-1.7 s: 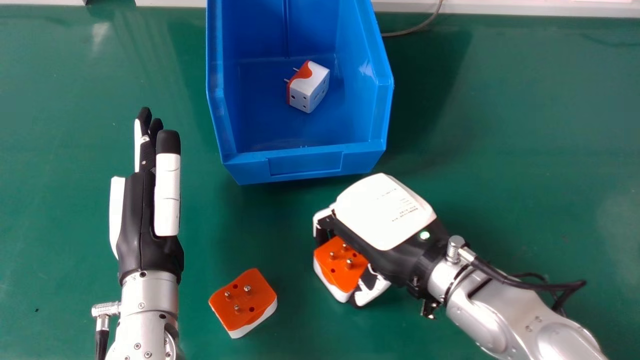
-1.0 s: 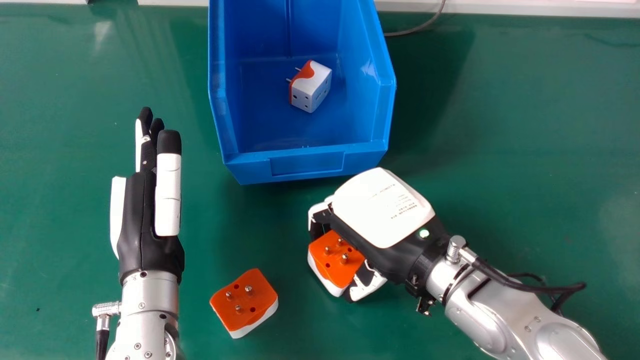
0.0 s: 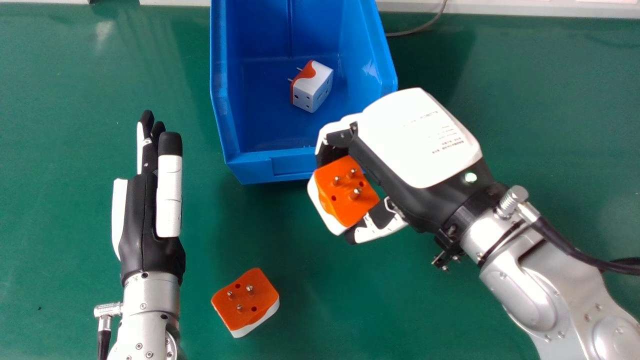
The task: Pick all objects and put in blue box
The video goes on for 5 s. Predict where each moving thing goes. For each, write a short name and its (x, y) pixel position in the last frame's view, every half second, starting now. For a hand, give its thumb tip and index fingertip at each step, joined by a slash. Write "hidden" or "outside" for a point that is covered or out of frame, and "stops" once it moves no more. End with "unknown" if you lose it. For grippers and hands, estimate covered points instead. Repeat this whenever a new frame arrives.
orange and white plug adapter: (343, 195) (340, 175) (337, 156) (333, 127) (328, 91) (322, 70) (318, 97) (324, 97) (305, 104) (286, 112) (278, 115)
orange and white plug adapter: (310, 86) (310, 86) (310, 86) (310, 86) (310, 86) (310, 86) hidden (314, 84) (316, 81) stops
left robot hand: (170, 138)/(147, 114) (178, 136)/(152, 114) (187, 135)/(157, 113) stops
right robot hand: (350, 238)/(323, 164) (347, 219)/(319, 143) (343, 200)/(315, 122) (341, 169)/(311, 93) (338, 130)/(307, 61) (335, 104)/(302, 42) (335, 124)/(295, 71) (345, 119)/(304, 63) (332, 114)/(304, 37) (319, 110)/(305, 10) (320, 167)/(299, 29)

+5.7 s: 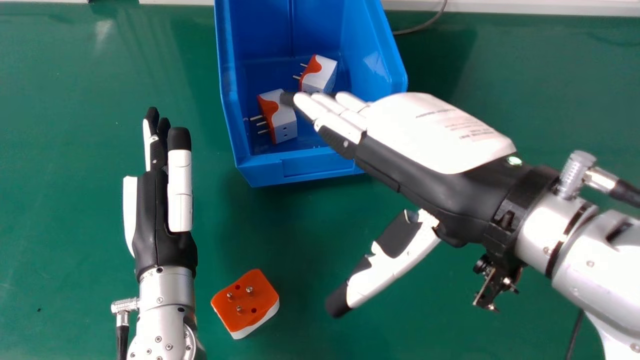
right robot hand: (334, 305)/(284, 98) (310, 337)/(245, 135) (278, 341)/(222, 178) (258, 336)/(215, 199) (264, 348)/(217, 217) (264, 359)/(210, 237) (274, 359)/(201, 260) (278, 359)/(204, 265) (283, 359)/(212, 270) (292, 359)/(212, 285) (289, 359)/(201, 278)

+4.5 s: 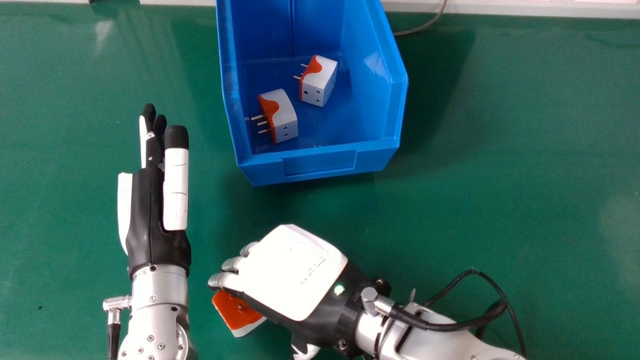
orange and white plug adapter: (245, 303) (245, 303) (245, 303) (245, 305) (254, 315) (259, 318) (262, 318) (262, 312) stops
right robot hand: (292, 359)/(212, 285) (289, 359)/(201, 278) (285, 359)/(192, 274) (262, 359)/(188, 285) (256, 359)/(213, 306) (258, 358)/(219, 309) (257, 341)/(221, 294) (248, 302)/(217, 252) (248, 279)/(220, 228) (260, 286)/(230, 229) (271, 317)/(226, 227)

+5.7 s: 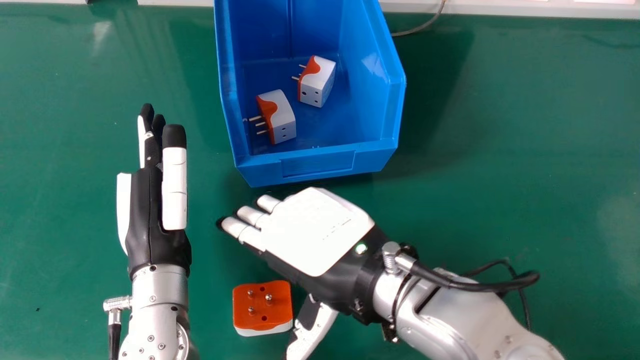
orange and white plug adapter: (262, 308) (262, 308) (262, 308) (262, 308) (262, 308) (261, 309) (261, 310) (260, 311) (265, 315) (269, 318) (273, 318)
right robot hand: (287, 359)/(220, 223) (280, 359)/(216, 237) (274, 359)/(211, 251) (271, 359)/(212, 253) (267, 359)/(211, 255) (267, 359)/(214, 268) (266, 359)/(217, 282) (266, 359)/(220, 295) (266, 359)/(225, 304) (266, 359)/(231, 312) (267, 358)/(236, 313)

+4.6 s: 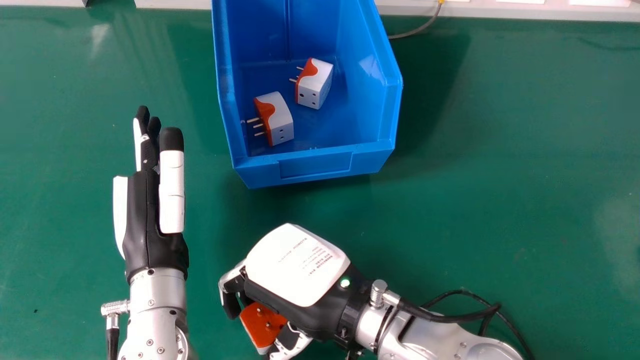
orange and white plug adapter: (270, 319) (274, 316) (277, 299) (279, 256) (288, 208) (306, 176) (348, 123) (349, 74) (327, 51) (325, 69) (325, 95)
left robot hand: (171, 133)/(142, 110) (171, 132)/(143, 110) (171, 131)/(143, 109) (172, 131)/(144, 108) (173, 130)/(144, 107) (174, 129)/(147, 107) (181, 133)/(153, 110) (187, 136)/(156, 116) stops
right robot hand: (266, 359)/(232, 314) (268, 357)/(237, 312) (269, 341)/(240, 294) (266, 297)/(242, 248) (269, 251)/(246, 193) (283, 221)/(261, 154) (316, 166)/(307, 98) (314, 116)/(311, 47) (300, 90)/(291, 29) (310, 100)/(295, 50) (324, 115)/(307, 71)

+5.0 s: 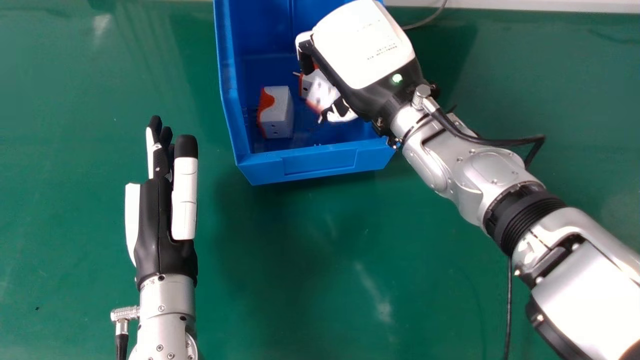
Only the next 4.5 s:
left robot hand: (185, 140)/(155, 119) (189, 139)/(157, 117) (193, 138)/(160, 116) (196, 137)/(163, 116) (188, 137)/(157, 117) (175, 130)/(150, 107) (161, 125)/(136, 97) (166, 132)/(140, 98) stops
right robot hand: (324, 115)/(307, 71) (317, 116)/(299, 42) (298, 124)/(285, 0) (318, 162)/(376, 0) (404, 188)/(500, 18) (448, 183)/(502, 63) (455, 176)/(503, 74) (460, 178)/(503, 85) (463, 176)/(499, 91) (465, 175)/(496, 98)

